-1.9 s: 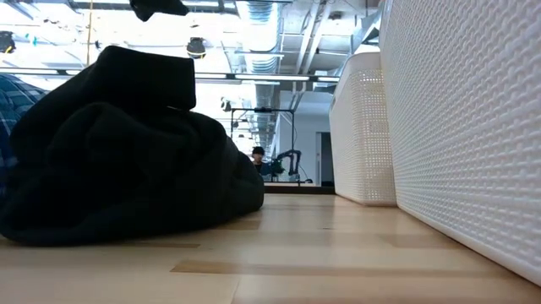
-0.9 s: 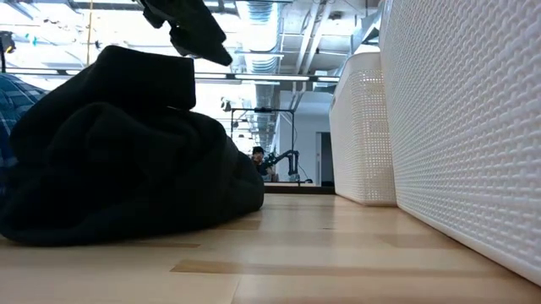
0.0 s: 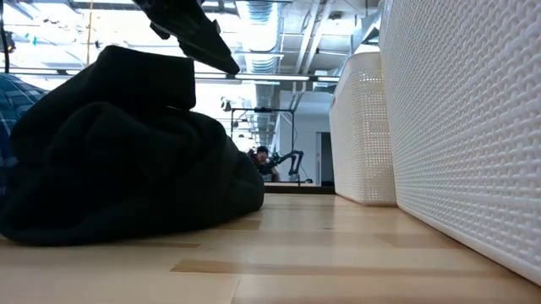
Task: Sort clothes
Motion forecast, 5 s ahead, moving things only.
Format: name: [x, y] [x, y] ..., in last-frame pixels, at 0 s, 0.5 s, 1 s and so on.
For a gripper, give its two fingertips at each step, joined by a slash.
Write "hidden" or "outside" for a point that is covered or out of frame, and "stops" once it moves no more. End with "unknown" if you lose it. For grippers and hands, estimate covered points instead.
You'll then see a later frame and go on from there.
white woven basket: [472, 127] [468, 133] [466, 137] stops
black robot gripper: [239, 69]/[236, 73] [251, 28]/[249, 30] outside outside outside outside [195, 31]/[191, 34] [179, 44]/[176, 46] [164, 57]/[161, 58] [96, 52]/[92, 53] outside

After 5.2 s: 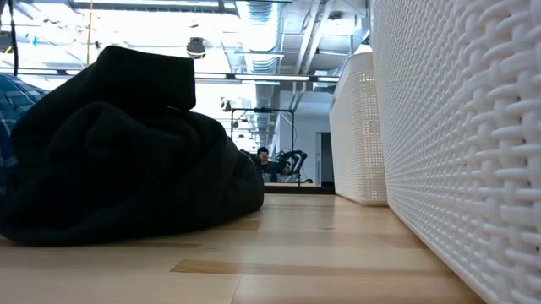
black garment: [134, 152] [135, 152] [136, 153] [142, 153] [171, 155] [195, 157] [191, 158] [186, 157] stops
blue plaid garment: [13, 139] [12, 147] [12, 156] [15, 165] [28, 177] [39, 175] [38, 140] [62, 41] [74, 19] hidden hidden
black robot gripper: outside outside outside outside [10, 179]/[18, 172] [21, 173]/[26, 168] [19, 131]/[24, 127] [46, 35]/[52, 32] outside outside outside

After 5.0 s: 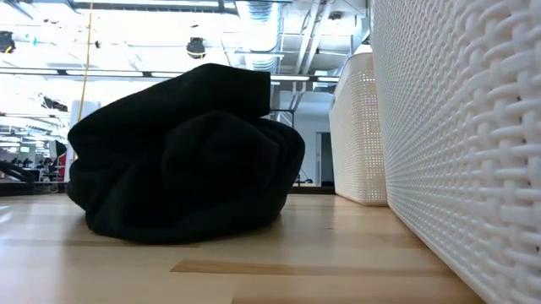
white woven basket: [466, 137] [466, 137] [466, 137] [466, 137] [463, 138] [458, 139] [453, 140] [448, 142] stops

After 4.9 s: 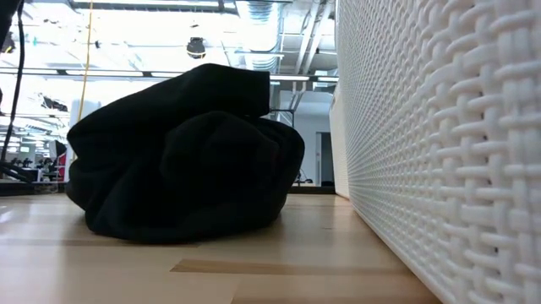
black garment: [186, 157] [186, 157] [186, 157] [186, 157] [188, 157] [196, 160] [203, 161] [201, 123] [200, 85] [202, 48] [220, 19]
black robot gripper: outside [268, 59]/[272, 57] [197, 77]/[214, 81] [172, 110]/[218, 107] [165, 144]/[232, 133] [186, 166]/[229, 159] [207, 184]/[221, 181] outside outside outside outside

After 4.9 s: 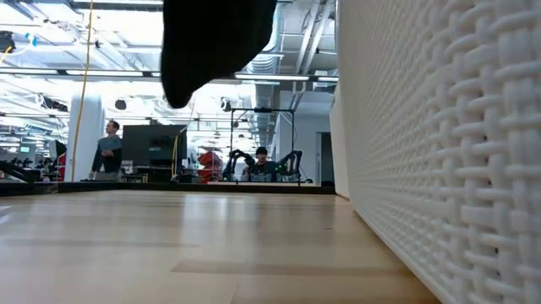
black garment: [216, 21] [229, 10] [225, 3] hidden hidden hidden hidden hidden hidden hidden hidden

